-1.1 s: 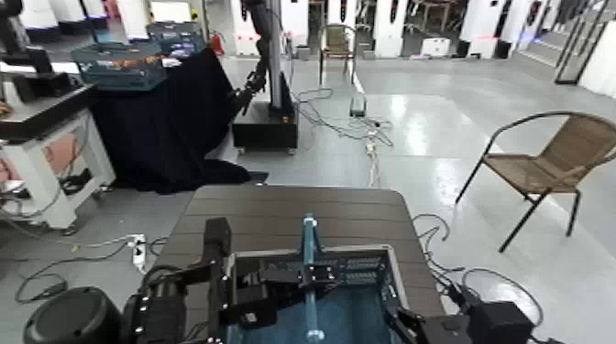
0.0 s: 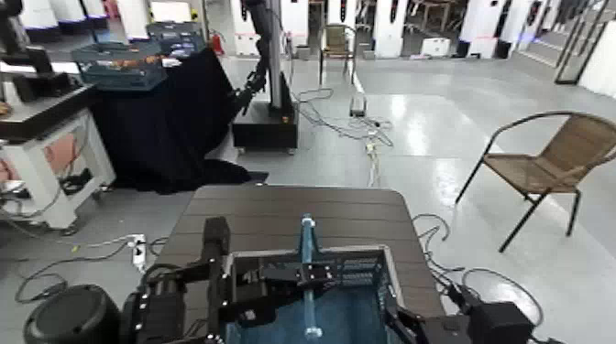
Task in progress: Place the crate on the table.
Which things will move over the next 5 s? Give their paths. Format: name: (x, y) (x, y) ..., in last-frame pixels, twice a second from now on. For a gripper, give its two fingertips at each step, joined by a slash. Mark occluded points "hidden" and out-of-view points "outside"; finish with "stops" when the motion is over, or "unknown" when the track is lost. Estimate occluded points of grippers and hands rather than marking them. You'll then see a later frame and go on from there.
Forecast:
blue crate with handle: (312, 310) (309, 303) (307, 295) stops
left gripper: (334, 274)/(331, 281) (333, 265)/(330, 272) (332, 257)/(329, 263) (332, 252)/(329, 259) (331, 250)/(328, 258) (326, 246)/(323, 257) (317, 233)/(311, 254) (303, 221)/(295, 249) (270, 214)/(264, 242) (230, 230)/(245, 248) (189, 253)/(228, 258)
right gripper: (388, 299)/(449, 284) (387, 293)/(449, 284) (386, 287)/(448, 283) (385, 287)/(446, 283) (383, 286)/(443, 283) (382, 286)/(442, 284) (382, 286)/(441, 284) (382, 286)/(441, 285) (384, 287)/(443, 285) stops

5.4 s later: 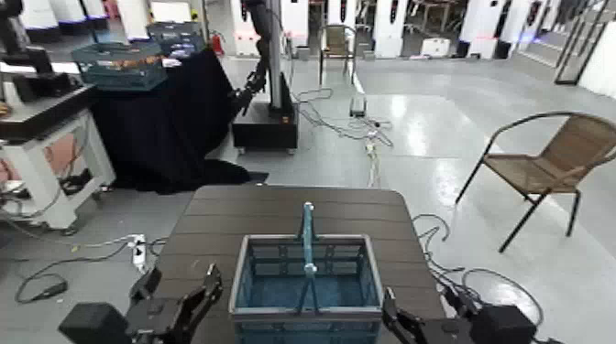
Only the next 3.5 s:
left gripper: (156, 271)/(215, 266) (153, 286)/(215, 281) (154, 293)/(218, 288) (158, 290)/(222, 287) (162, 289)/(224, 286) stops

